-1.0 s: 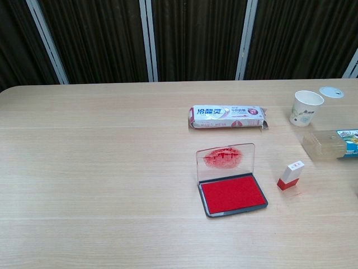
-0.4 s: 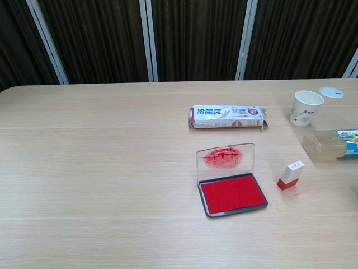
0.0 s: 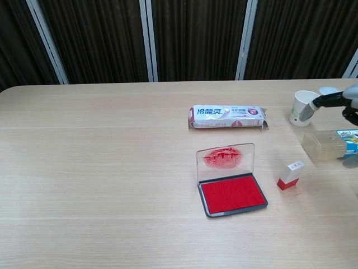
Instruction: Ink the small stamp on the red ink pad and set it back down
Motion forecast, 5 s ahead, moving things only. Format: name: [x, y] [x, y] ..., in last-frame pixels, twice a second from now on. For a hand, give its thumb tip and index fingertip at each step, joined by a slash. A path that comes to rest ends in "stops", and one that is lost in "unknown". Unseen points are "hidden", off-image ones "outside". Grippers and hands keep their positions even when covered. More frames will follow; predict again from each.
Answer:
small white stamp with red base: [290, 175] [290, 175] [290, 175] [291, 176] [291, 174] [280, 165] [253, 171] [238, 181] [235, 184] [236, 185] [248, 177]
silver robot hand: [344, 164]/[302, 119] [320, 177]/[295, 155] [305, 175]/[284, 159] [299, 175]/[284, 165] [292, 171]/[284, 166] [282, 162]/[274, 156] [256, 169]/[246, 164] [240, 180]/[231, 174] [236, 184]/[227, 178] [236, 186]/[227, 180] [249, 177]/[240, 171]

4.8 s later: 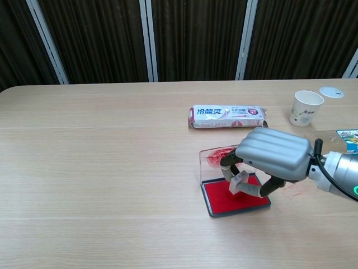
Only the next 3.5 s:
small white stamp with red base: [238, 185] [263, 165] [283, 165] [291, 172] [295, 174] stops
silver robot hand: [239, 186]/[229, 179] [264, 164]/[255, 158] [284, 163]/[275, 157] [294, 172]/[285, 164] [296, 172]/[286, 163] [296, 163]/[285, 152] outside outside

